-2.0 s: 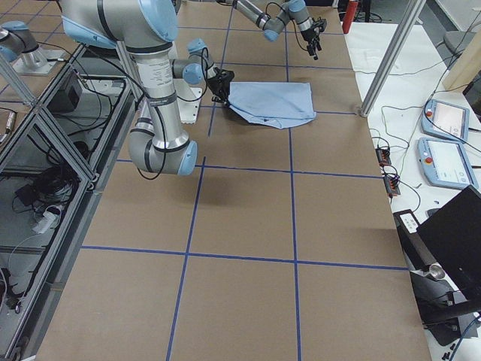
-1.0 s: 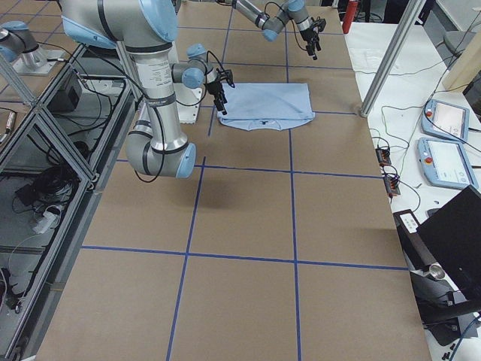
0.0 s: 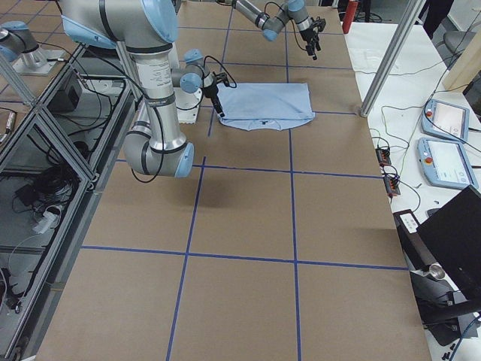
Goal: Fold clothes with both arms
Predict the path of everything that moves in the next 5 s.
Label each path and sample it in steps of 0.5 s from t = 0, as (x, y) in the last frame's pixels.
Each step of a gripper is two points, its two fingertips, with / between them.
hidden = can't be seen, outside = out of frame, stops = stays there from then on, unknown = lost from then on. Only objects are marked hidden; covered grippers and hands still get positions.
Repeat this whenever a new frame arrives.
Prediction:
robot's right gripper: (221, 110)/(223, 116) (221, 111)/(222, 114) (221, 111)/(222, 112) (222, 110)/(222, 110) (222, 116)/(222, 116) (216, 124)/(216, 124) (215, 120)/(214, 126) (227, 115)/(227, 126) (231, 117)/(231, 125) (230, 118)/(231, 124) (231, 120)/(231, 121)

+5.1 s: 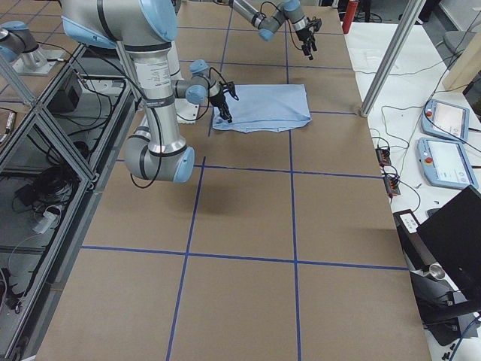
robot's left gripper: (315, 52)/(311, 61) (314, 53)/(311, 61) (314, 53)/(310, 61) (314, 54)/(310, 62) (306, 54)/(304, 61) (267, 58)/(266, 60) (233, 74)/(234, 77) (220, 85)/(222, 87) (215, 87)/(217, 90) (214, 89)/(215, 92) (215, 91)/(215, 92)
robot's right gripper: (231, 120)/(231, 120) (232, 120)/(232, 120) (229, 127)/(229, 127) (227, 126)/(226, 129) (234, 109)/(231, 123) (242, 109)/(235, 124) stops

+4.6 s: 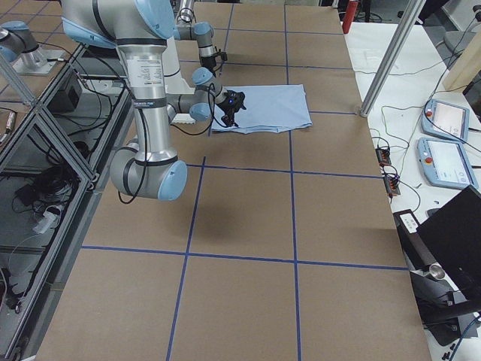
light blue shirt: (262, 109) (262, 109) (262, 109) (262, 109) (262, 109) (262, 109) (262, 108) (263, 108) (259, 107) (254, 106) (251, 106)
robot's left gripper: (214, 90)/(215, 92) (215, 91)/(215, 92) (216, 91)/(216, 91) (216, 91)/(216, 91) (216, 91)/(216, 91) (216, 91)/(216, 91) (216, 91)/(216, 91) (216, 88)/(216, 88) (210, 65)/(210, 65) (211, 54)/(211, 54) (235, 61)/(235, 61)
robot's right gripper: (245, 110)/(237, 126) (243, 111)/(235, 126) (230, 111)/(220, 123) (220, 117)/(210, 127) (222, 117)/(212, 127) (224, 117)/(216, 125) (223, 121)/(220, 123) (224, 117)/(223, 118) (218, 96)/(217, 97) (221, 90)/(220, 90) (244, 96)/(243, 97)

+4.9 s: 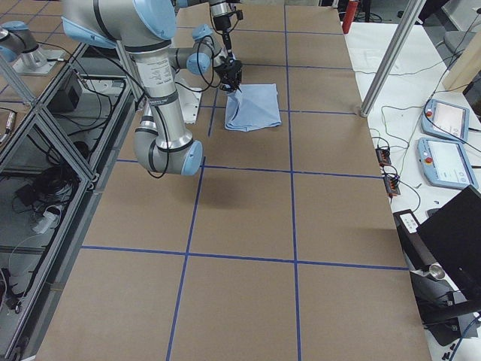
light blue shirt: (251, 106) (253, 107) (255, 108) (258, 109) (260, 110) (262, 111) stops
robot's left gripper: (231, 58)/(231, 58) (252, 72)/(252, 72) (264, 80)/(264, 80) (268, 80)/(268, 80) (269, 81)/(269, 81) (270, 80)/(270, 81) (271, 73)/(271, 80) (271, 72)/(271, 79) (271, 72)/(271, 79) (271, 72)/(270, 79) (267, 79)/(266, 87)
robot's right gripper: (240, 94)/(239, 95) (258, 104)/(257, 105) (267, 111)/(266, 111) (273, 111)/(272, 112) (277, 114)/(276, 115) (280, 116)/(280, 117) (277, 104)/(273, 114) (265, 105)/(263, 117) (278, 115)/(276, 126) (305, 125)/(304, 135) (317, 123)/(316, 134)

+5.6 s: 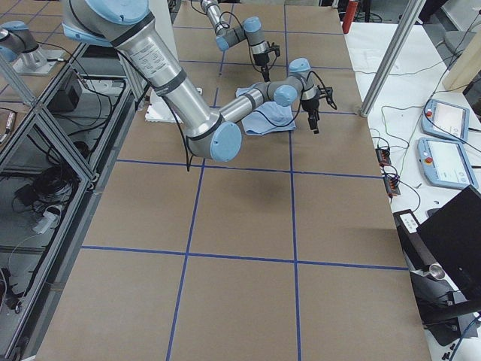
robot's left gripper: (270, 84)/(270, 87) (272, 85)/(273, 88) (273, 86)/(274, 89) (272, 87)/(273, 90) (273, 88)/(273, 88) (282, 84)/(282, 84) (286, 81)/(287, 85) (288, 64)/(288, 71) (289, 28)/(284, 37) outside/(278, 0) outside
robot's right gripper: (317, 121)/(317, 133) (317, 121)/(316, 133) (315, 121)/(314, 133) (314, 122)/(313, 134) (312, 122)/(312, 133) (312, 122)/(312, 134) (312, 121)/(312, 133) (315, 125)/(316, 138) (323, 161)/(330, 178) (313, 211)/(324, 234) (267, 239)/(272, 265)

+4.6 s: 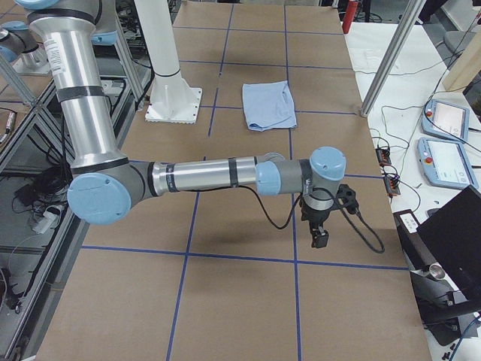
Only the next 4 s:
robot's right gripper: (303, 221)/(313, 245) (261, 240)/(266, 266) (255, 235)/(258, 262) stops

